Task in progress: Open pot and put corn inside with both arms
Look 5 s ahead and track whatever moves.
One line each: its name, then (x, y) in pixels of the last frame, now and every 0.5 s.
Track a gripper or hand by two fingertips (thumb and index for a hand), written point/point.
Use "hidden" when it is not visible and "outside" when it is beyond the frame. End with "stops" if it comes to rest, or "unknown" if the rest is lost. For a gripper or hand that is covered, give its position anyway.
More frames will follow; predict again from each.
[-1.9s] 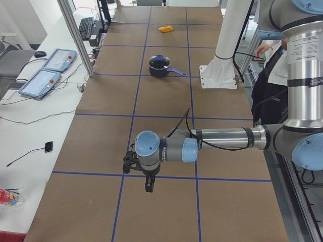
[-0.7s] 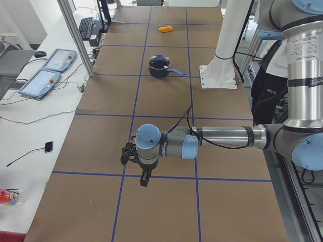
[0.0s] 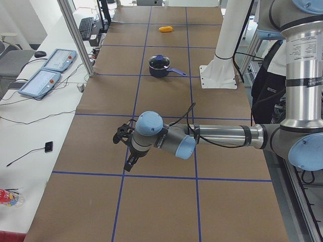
operator's hand: outside outside outside outside (299, 41)/(287, 41) (302, 44)/(289, 43) (305, 47)/(292, 45) (303, 45)/(290, 44) (301, 42)/(288, 43) outside outside
robot's left gripper: (128, 165)/(138, 150) (125, 137)/(136, 124) (126, 104)/(134, 91) (136, 76)/(140, 66) (146, 59)/(148, 50) (152, 57)/(153, 49) (156, 59)/(157, 53) (157, 61)/(158, 54) (157, 61)/(158, 56) (158, 60)/(158, 55) (159, 56)/(160, 51)

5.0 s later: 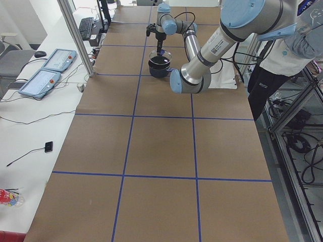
glass lid with blue knob: (160, 56) (158, 75) (156, 94) (156, 111) (159, 124) (163, 138) (163, 140) (162, 141) (161, 141) (161, 141) hidden
robot's left gripper: (159, 56)/(160, 51) (154, 66)/(157, 61) (148, 85)/(153, 80) (152, 109)/(158, 103) (160, 124)/(165, 117) (159, 138)/(164, 130) (157, 140)/(163, 133) (154, 140)/(162, 130) (151, 139)/(159, 128) (137, 154)/(147, 142) (136, 177)/(145, 160)

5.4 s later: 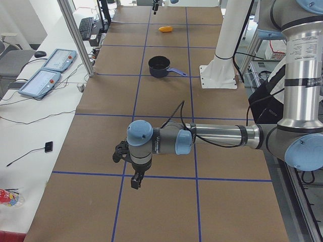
yellow corn cob: (166, 29) (166, 29) (166, 29) (166, 29) (162, 31) (155, 35) (150, 44) (151, 50) (154, 56) (157, 63) (159, 67)
robot's right gripper: (156, 18)/(155, 14) (161, 27)/(161, 22) (167, 31)/(165, 26) (168, 33)/(166, 29) (166, 34)/(165, 32) (156, 38)/(155, 37) (151, 46)/(150, 45) (151, 51)/(151, 51) (157, 59)/(157, 59) (158, 62)/(158, 61) (157, 59)/(157, 57)

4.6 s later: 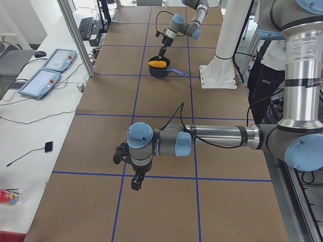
robot's left gripper: (139, 187)/(147, 169) (142, 188)/(150, 171) (147, 192)/(154, 174) (151, 186)/(156, 167) (150, 184)/(154, 166) (149, 182)/(154, 164) stops
robot's right gripper: (159, 62)/(158, 60) (155, 57)/(155, 54) (146, 41)/(147, 37) (145, 25)/(144, 20) (152, 10)/(151, 5) (163, 5)/(162, 1) stops

